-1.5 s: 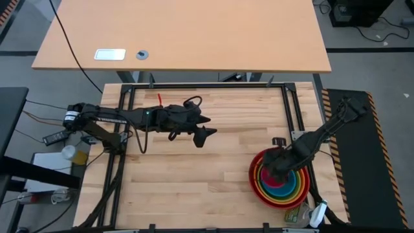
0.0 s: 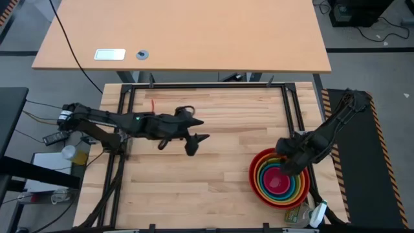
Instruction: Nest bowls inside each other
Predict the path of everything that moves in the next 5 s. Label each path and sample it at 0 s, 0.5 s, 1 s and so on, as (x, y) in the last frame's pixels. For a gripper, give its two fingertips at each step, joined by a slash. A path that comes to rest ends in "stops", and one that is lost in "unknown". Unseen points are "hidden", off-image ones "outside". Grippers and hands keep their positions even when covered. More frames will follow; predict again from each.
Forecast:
robot's left gripper: (204, 122)/(209, 135) (180, 111)/(183, 117) (168, 113)/(168, 115) (167, 118)/(168, 118) (169, 124)/(169, 124) (170, 129)/(170, 129) stops
robot's right gripper: (279, 160)/(282, 150) (267, 144)/(269, 140) (259, 131)/(260, 129) (256, 124)/(257, 123) (259, 112)/(260, 112) stops

